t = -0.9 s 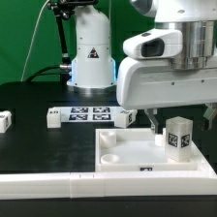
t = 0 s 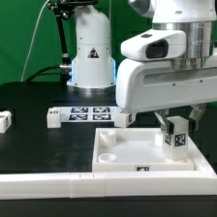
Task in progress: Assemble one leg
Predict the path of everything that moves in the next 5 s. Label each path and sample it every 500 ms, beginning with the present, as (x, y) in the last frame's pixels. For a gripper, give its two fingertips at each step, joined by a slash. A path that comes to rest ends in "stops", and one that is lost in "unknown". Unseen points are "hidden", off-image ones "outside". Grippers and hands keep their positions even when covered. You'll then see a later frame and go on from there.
white table leg with tags: (176, 139) (178, 139) (177, 140) (179, 140) (179, 140) (179, 140) (178, 140) (178, 140) (178, 140) (179, 141) (181, 142)
gripper: (171, 132)/(187, 129) (169, 132)/(187, 132) (167, 131)/(182, 134) (162, 129)/(190, 136) (165, 127)/(207, 129) (165, 131)/(203, 127) (166, 133)/(198, 126) (175, 131)/(190, 128) (168, 130)/(187, 130) (168, 128)/(183, 131) (170, 127)/(181, 132)

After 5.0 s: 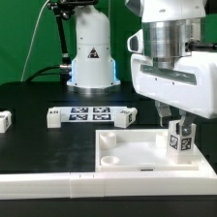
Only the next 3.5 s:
white table leg with tags: (181, 142) (180, 142) (180, 142) (180, 142) (179, 142) (179, 142) (174, 141) (160, 142)
white square tabletop: (145, 153) (145, 153) (145, 153) (145, 153) (145, 153) (145, 153) (140, 151) (128, 148)
gripper: (170, 127)/(181, 132) (164, 125)/(199, 132) (164, 128)/(206, 129) (163, 132)/(202, 127) (169, 132)/(190, 128) (171, 131)/(187, 129) (168, 128)/(187, 129) (153, 127)/(169, 131)

